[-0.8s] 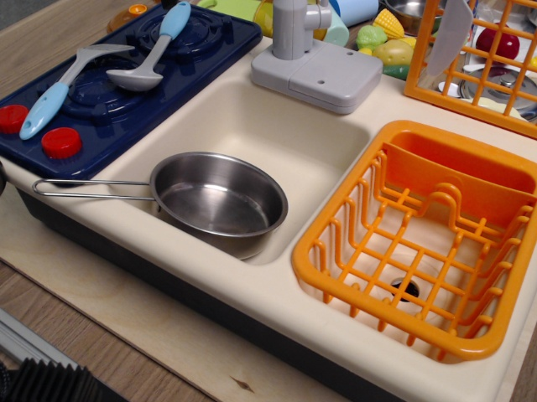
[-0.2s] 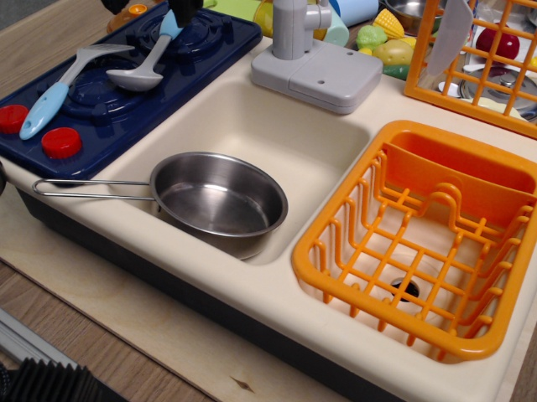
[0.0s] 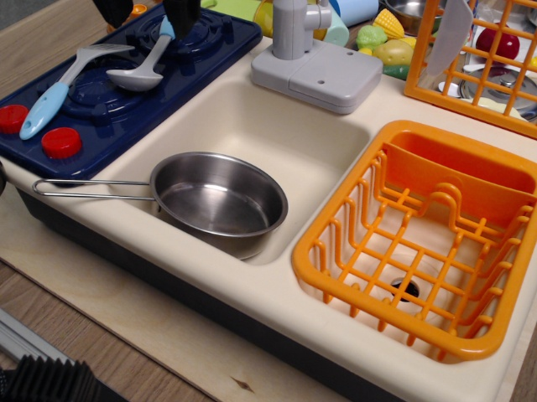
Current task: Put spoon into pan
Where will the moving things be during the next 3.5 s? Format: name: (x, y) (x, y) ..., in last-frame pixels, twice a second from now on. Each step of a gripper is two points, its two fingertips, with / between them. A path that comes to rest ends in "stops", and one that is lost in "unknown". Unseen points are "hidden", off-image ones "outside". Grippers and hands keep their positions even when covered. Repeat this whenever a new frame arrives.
gray spoon with blue handle: (154, 52) (154, 52) (153, 52) (159, 50) (161, 42) (172, 64) (199, 108) (221, 144)
black robot gripper: (116, 28)/(182, 39) (127, 47)/(189, 57) (138, 60)/(188, 69) (152, 57)/(182, 64) (158, 47)/(176, 54) (165, 65)/(187, 68) (186, 104)/(213, 100) (202, 136)/(234, 126)

